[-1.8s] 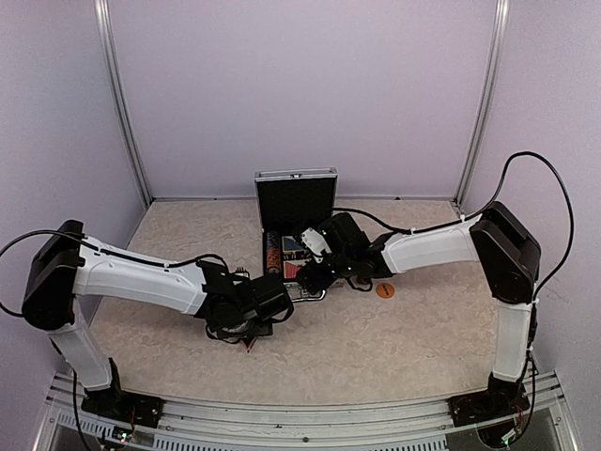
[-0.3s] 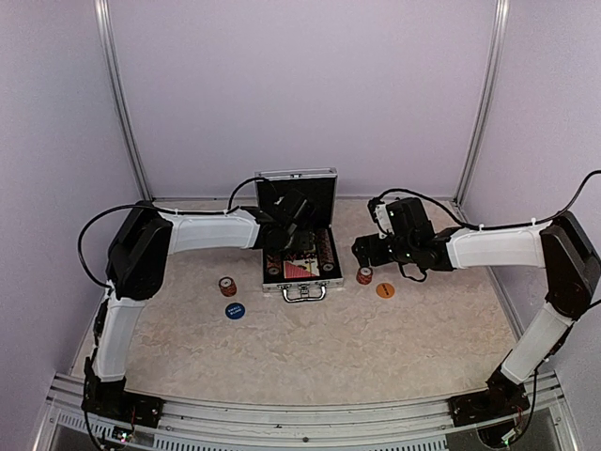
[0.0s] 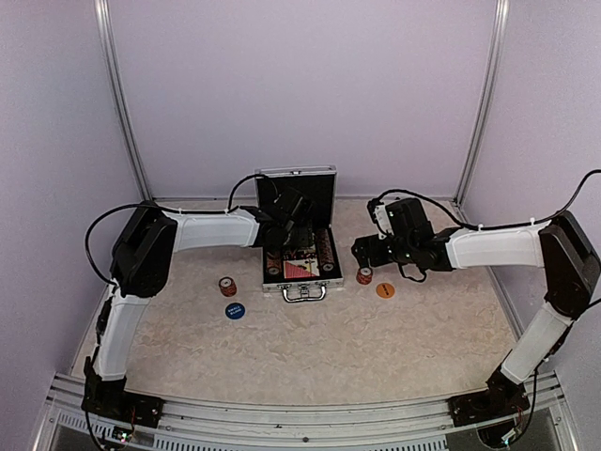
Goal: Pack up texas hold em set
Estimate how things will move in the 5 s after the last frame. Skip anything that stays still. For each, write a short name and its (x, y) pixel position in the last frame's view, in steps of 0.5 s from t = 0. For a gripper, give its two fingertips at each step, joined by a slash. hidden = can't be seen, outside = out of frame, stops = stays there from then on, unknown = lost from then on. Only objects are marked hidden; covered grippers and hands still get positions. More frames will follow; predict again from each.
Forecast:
robot's left gripper: (282, 235)/(306, 234) (285, 236)/(308, 236) (283, 236)/(312, 236) (276, 235)/(310, 235) (281, 241)/(315, 247) (269, 247)/(300, 254) (262, 247)/(293, 253) (255, 237)/(288, 240) (268, 224)/(298, 225) (270, 232)/(298, 233) (275, 235)/(300, 237)

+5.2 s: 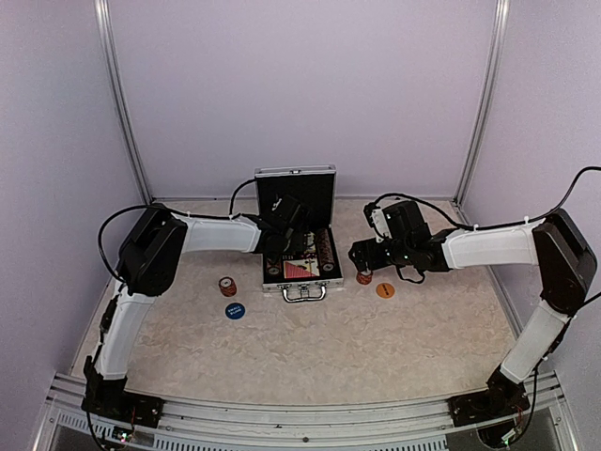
robot's left gripper: (274, 236)/(300, 237) (271, 238)/(296, 240) (269, 240)/(294, 241) (270, 242)/(295, 244) (265, 242)/(297, 244) (267, 227)/(298, 228) (276, 236)/(296, 241) (275, 250)/(292, 257) (279, 247)/(294, 255) stops

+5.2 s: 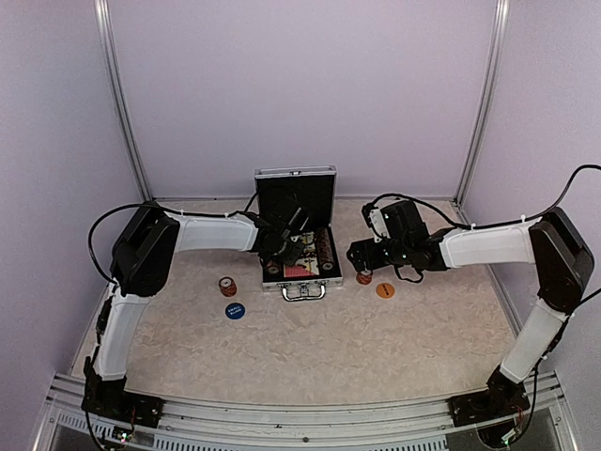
robot's left gripper: (282, 246)/(290, 251) (280, 246)/(290, 251) (272, 238)/(290, 247) (252, 229)/(287, 241) (218, 250)/(257, 258) (193, 265)/(233, 267) (191, 270)/(231, 271) (190, 276)/(229, 279) (184, 276)/(224, 274) (193, 281)/(233, 282) (195, 284)/(235, 286)
robot's right gripper: (349, 254)/(377, 248) (349, 254)/(377, 248) (349, 254)/(377, 248) (349, 254)/(377, 248) (349, 255)/(378, 248) (361, 272)/(390, 263) (356, 261)/(385, 249) (354, 277)/(381, 262) (358, 275)/(383, 261) (356, 281)/(381, 267) (358, 288)/(378, 276)

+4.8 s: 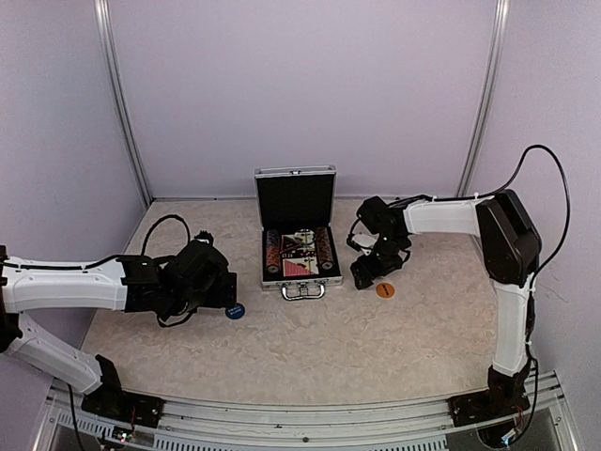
robot's left gripper: (195, 283)/(235, 285) (196, 284)/(236, 285) (197, 286)/(237, 289) (200, 286)/(239, 289) (201, 288)/(240, 291) (202, 288)/(242, 291) (208, 289)/(248, 291) (228, 291)/(266, 292) (261, 298)/(289, 289) (286, 307)/(308, 296) (293, 306)/(312, 295)
robot's right gripper: (357, 287)/(379, 274) (357, 286)/(375, 275) (354, 284)/(369, 275) (354, 284)/(368, 276) (355, 284)/(365, 277) (355, 284)/(365, 277) (350, 281)/(360, 274) (336, 273)/(346, 263) (325, 297)/(333, 285) (315, 310)/(321, 297) (312, 310)/(318, 297)

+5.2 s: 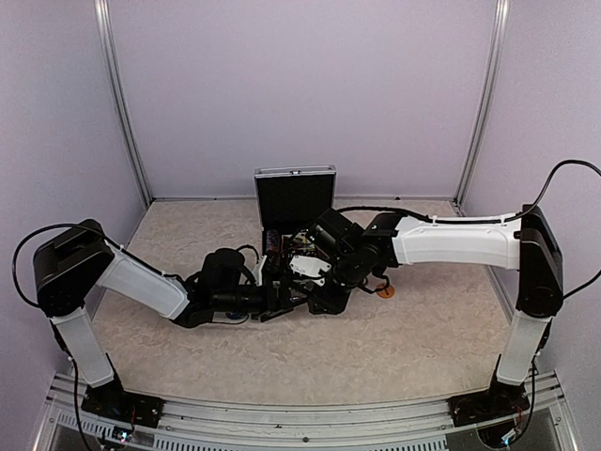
robot's left gripper: (293, 307)/(312, 296) (293, 307)/(311, 296) (297, 308)/(314, 300) (301, 310)/(316, 302) (301, 310)/(313, 297) (296, 309)/(309, 295) (297, 310)/(307, 292) (297, 309)/(304, 289) (304, 309)/(310, 291) (307, 310)/(315, 294) (309, 313)/(315, 299)
robot's right gripper: (312, 312)/(318, 298) (314, 316)/(320, 302) (316, 319)/(322, 305) (318, 322)/(324, 308) (316, 318)/(322, 304) (312, 316)/(318, 302) (311, 314)/(316, 300) (307, 322)/(311, 307) stops

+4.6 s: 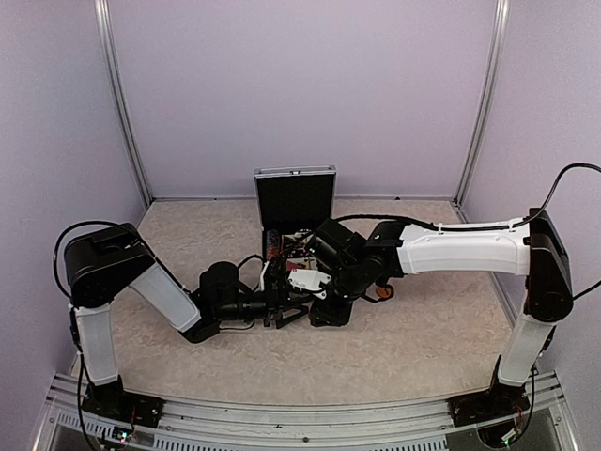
stack of red poker chips: hidden hidden hidden hidden hidden hidden hidden (308, 313) (308, 280) (324, 257) (325, 263)
robot's left gripper: (308, 311)/(316, 295) (310, 314)/(316, 300) (313, 313)/(321, 302) (316, 315)/(323, 305) (319, 313)/(324, 307) (320, 312)/(324, 307) (318, 315)/(322, 311) (312, 308)/(317, 305) (307, 263)/(315, 263) (321, 249)/(328, 255) (323, 251)/(329, 258)
robot's right gripper: (313, 324)/(318, 309) (311, 322)/(315, 307) (311, 323)/(315, 308) (311, 325)/(315, 310) (311, 325)/(316, 310) (313, 324)/(317, 309) (309, 326)/(317, 299) (305, 313)/(319, 275) (319, 288)/(343, 252) (358, 247)/(393, 227) (357, 252)/(393, 235)

